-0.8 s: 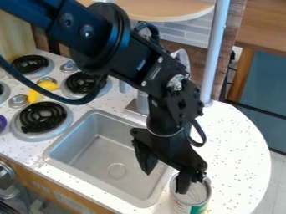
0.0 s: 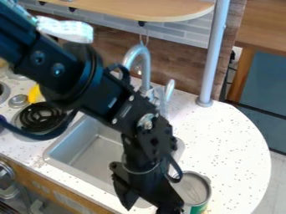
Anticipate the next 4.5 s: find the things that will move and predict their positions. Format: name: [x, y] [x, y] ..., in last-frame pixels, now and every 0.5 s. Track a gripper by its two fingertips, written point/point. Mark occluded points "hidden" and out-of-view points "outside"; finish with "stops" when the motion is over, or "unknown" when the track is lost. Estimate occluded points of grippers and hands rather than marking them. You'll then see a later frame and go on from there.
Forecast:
green and white tin can: [190, 197] [190, 197] [190, 197] [193, 193] [199, 183] [204, 166] [210, 152] [212, 145] [212, 140] [212, 137]
black robot gripper: [128, 210]/[162, 212] [125, 212]/[159, 212] [143, 212]/[178, 212] [162, 212]/[197, 212] [176, 203]/[206, 210] [182, 185]/[210, 196] [188, 171]/[216, 180] [190, 165]/[217, 173] [187, 162]/[215, 170] [185, 160]/[214, 168]

